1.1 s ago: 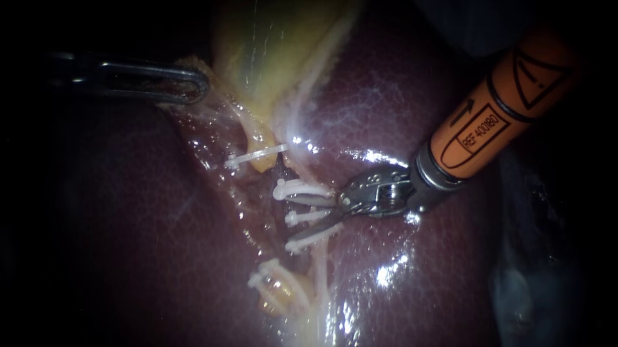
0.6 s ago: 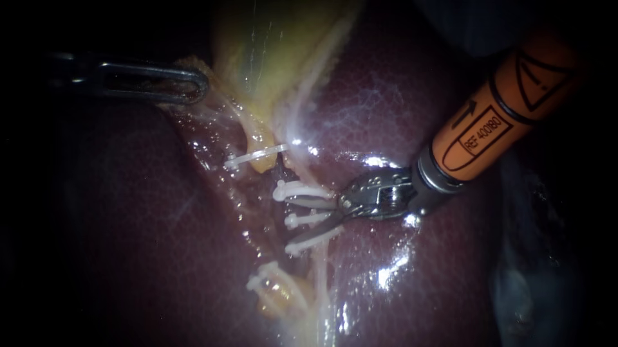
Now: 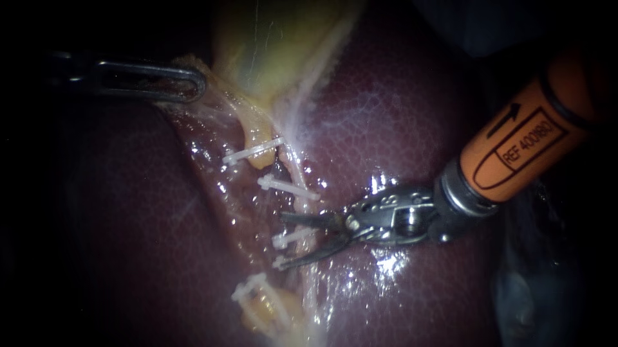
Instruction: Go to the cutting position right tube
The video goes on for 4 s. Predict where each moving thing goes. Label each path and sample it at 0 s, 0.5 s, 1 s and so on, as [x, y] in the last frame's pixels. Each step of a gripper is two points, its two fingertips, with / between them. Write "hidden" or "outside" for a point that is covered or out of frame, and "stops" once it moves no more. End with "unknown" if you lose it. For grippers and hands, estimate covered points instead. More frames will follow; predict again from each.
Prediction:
pale pink tube: [307, 220] [302, 220] [301, 220] [298, 219] [295, 219] [292, 219] [289, 219] stops
white plastic clip: [288, 187] [285, 186] [285, 186] [283, 187] [281, 187] [278, 186] [274, 184] [271, 182] [268, 180]
white plastic clip: [296, 236] [296, 234] [295, 234] [294, 233] [292, 235] [287, 238] [281, 238] [277, 236] [273, 233]
white plastic clip: [300, 257] [299, 258] [298, 258] [297, 258] [295, 258] [293, 259] [290, 260] [287, 260] [285, 258]
right gripper: [281, 217]/[280, 267] [314, 194]/[313, 243] [322, 197]/[322, 241] [318, 199]/[315, 239] [298, 203]/[295, 245] [263, 202]/[268, 243] [238, 199]/[252, 237] [226, 196]/[244, 229] [217, 192]/[237, 228]

